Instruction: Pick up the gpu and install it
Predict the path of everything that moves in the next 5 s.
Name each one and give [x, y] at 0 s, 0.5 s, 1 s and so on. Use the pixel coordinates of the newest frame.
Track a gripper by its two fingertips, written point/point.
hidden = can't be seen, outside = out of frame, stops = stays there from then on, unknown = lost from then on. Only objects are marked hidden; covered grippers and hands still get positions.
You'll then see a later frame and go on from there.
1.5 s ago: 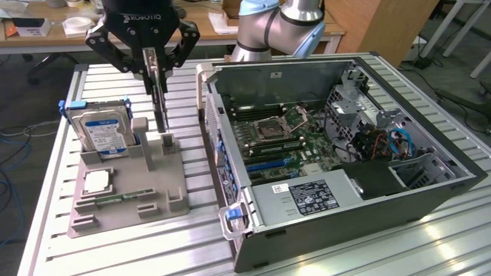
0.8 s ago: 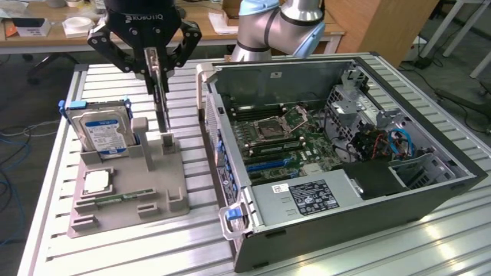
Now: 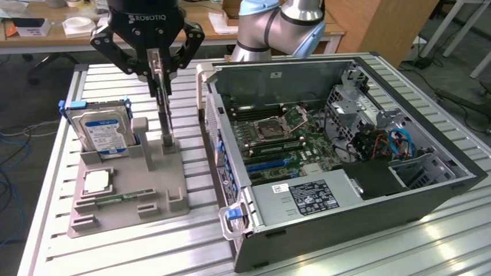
black graphics card: [162, 92] [165, 92] [169, 92] [172, 92] [175, 92] [177, 91] [180, 91] [183, 91] [186, 91] [190, 90] [195, 90]
gripper: [167, 96]/[156, 97] [170, 96]/[159, 97] [172, 96]/[161, 97] [176, 95]/[165, 97] [178, 95]/[167, 96] [180, 95]/[170, 96] [182, 95]/[172, 96] [186, 94]/[175, 96] [189, 94]/[178, 95] [193, 94]/[182, 95] [197, 93]/[187, 95]

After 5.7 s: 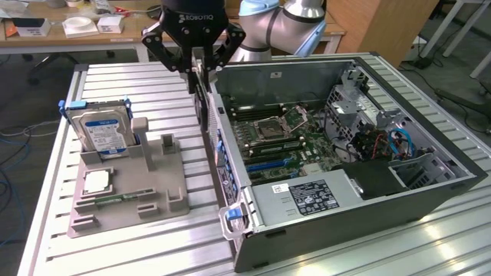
black graphics card: [201, 90] [204, 90] [207, 89] [209, 89] [212, 89] [214, 89] [217, 89] [219, 88] [222, 88] [225, 88] [227, 88]
gripper: [203, 93]/[192, 94] [206, 92]/[196, 94] [208, 92]/[198, 93] [211, 92]/[201, 93] [212, 92]/[202, 93] [215, 92]/[205, 93] [217, 91]/[207, 93] [220, 91]/[210, 92] [222, 91]/[212, 92] [225, 91]/[215, 92] [227, 91]/[217, 92]

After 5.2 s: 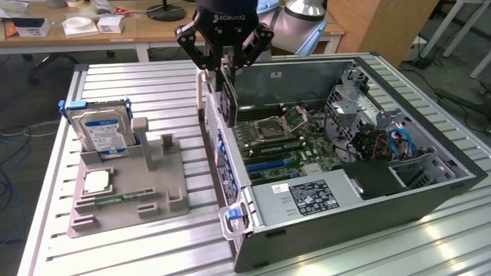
black graphics card: [228, 88] [229, 87] [232, 87] [234, 87] [236, 87] [238, 87] [240, 87] [242, 87] [245, 87] [248, 87] [250, 86]
gripper: [228, 91]/[218, 92] [229, 91]/[220, 92] [231, 90]/[221, 92] [233, 90]/[223, 91] [235, 90]/[225, 91] [237, 90]/[227, 91] [238, 90]/[229, 91] [241, 90]/[231, 91] [244, 89]/[234, 90] [246, 89]/[237, 90] [248, 89]/[239, 90]

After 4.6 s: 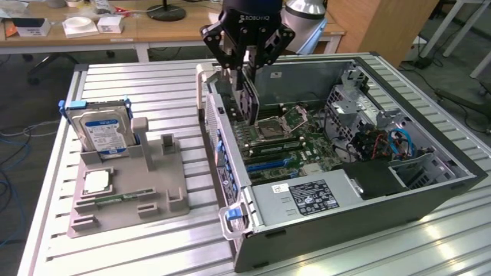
black graphics card: [249, 87] [250, 86] [252, 86] [253, 86] [255, 86] [257, 86] [259, 86] [261, 85] [263, 85] [265, 85] [267, 85]
gripper: [247, 89]/[237, 90] [249, 89]/[239, 90] [251, 89]/[241, 90] [252, 89]/[243, 90] [253, 89]/[244, 90] [255, 88]/[246, 90] [257, 88]/[248, 89] [260, 88]/[251, 89] [262, 88]/[253, 89] [264, 88]/[255, 89] [266, 87]/[257, 88]

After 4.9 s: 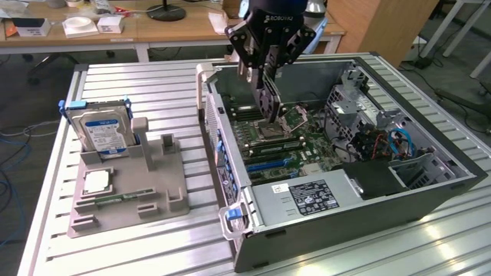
black graphics card: [267, 85] [269, 85] [272, 84] [273, 84] [275, 84] [277, 84] [279, 84] [281, 84] [283, 84] [285, 84] [288, 83]
gripper: [266, 88]/[257, 89] [268, 87]/[259, 88] [270, 87]/[261, 88] [271, 87]/[262, 88] [273, 87]/[264, 88] [275, 87]/[266, 88] [276, 87]/[268, 88] [279, 87]/[270, 88] [281, 86]/[273, 87] [283, 86]/[275, 87] [286, 86]/[277, 87]

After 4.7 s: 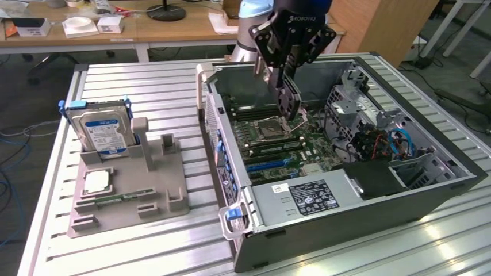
black graphics card: [286, 84] [289, 83] [292, 83] [295, 83] [297, 83] [300, 83] [302, 83] [304, 82] [306, 82] stops
gripper: [284, 86]/[276, 87] [287, 86]/[279, 87] [291, 86]/[282, 86] [293, 85]/[285, 86] [296, 85]/[287, 86] [298, 85]/[290, 86] [300, 85]/[292, 86] [302, 85]/[294, 85] [304, 84]/[296, 85] [306, 84]/[298, 85] [308, 84]/[300, 85]

